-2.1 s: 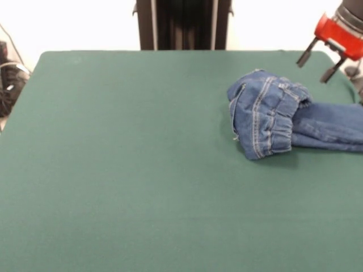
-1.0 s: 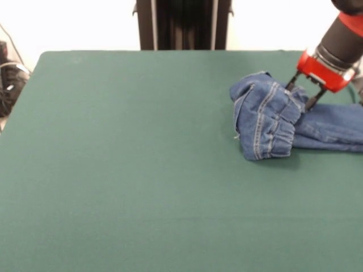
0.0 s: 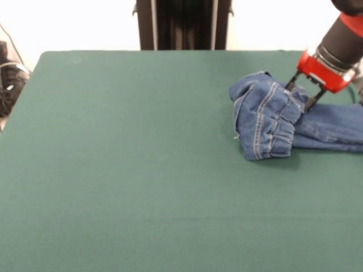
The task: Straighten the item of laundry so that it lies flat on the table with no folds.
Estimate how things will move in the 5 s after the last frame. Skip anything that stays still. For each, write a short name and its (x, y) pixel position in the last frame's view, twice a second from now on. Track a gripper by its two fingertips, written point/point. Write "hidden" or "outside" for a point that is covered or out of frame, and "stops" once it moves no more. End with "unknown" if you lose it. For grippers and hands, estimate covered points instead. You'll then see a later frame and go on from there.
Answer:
red two-finger robot gripper: (285, 94)/(306, 110) (287, 92)/(308, 109) (291, 88)/(314, 105) (301, 88)/(326, 104) (309, 90)/(334, 107) (310, 91)/(335, 107) (307, 92)/(333, 108) (298, 100)/(323, 116) (290, 107)/(313, 123) (284, 99)/(305, 116) (275, 80)/(296, 97)

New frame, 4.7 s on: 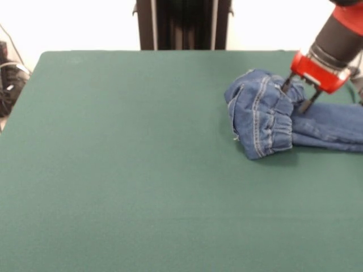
red two-finger robot gripper: (282, 95)/(301, 112) (272, 73)/(294, 89) (270, 70)/(292, 85) (268, 68)/(290, 84) (268, 67)/(290, 82) (271, 66)/(292, 83) (276, 78)/(297, 94) (276, 85)/(298, 101) (278, 87)/(299, 103) (283, 89)/(304, 105) (286, 89)/(308, 106)

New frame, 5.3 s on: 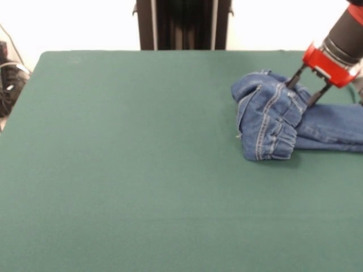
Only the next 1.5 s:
red two-finger robot gripper: (288, 88)/(309, 105) (292, 86)/(314, 102) (295, 89)/(317, 106) (295, 100)/(316, 116)

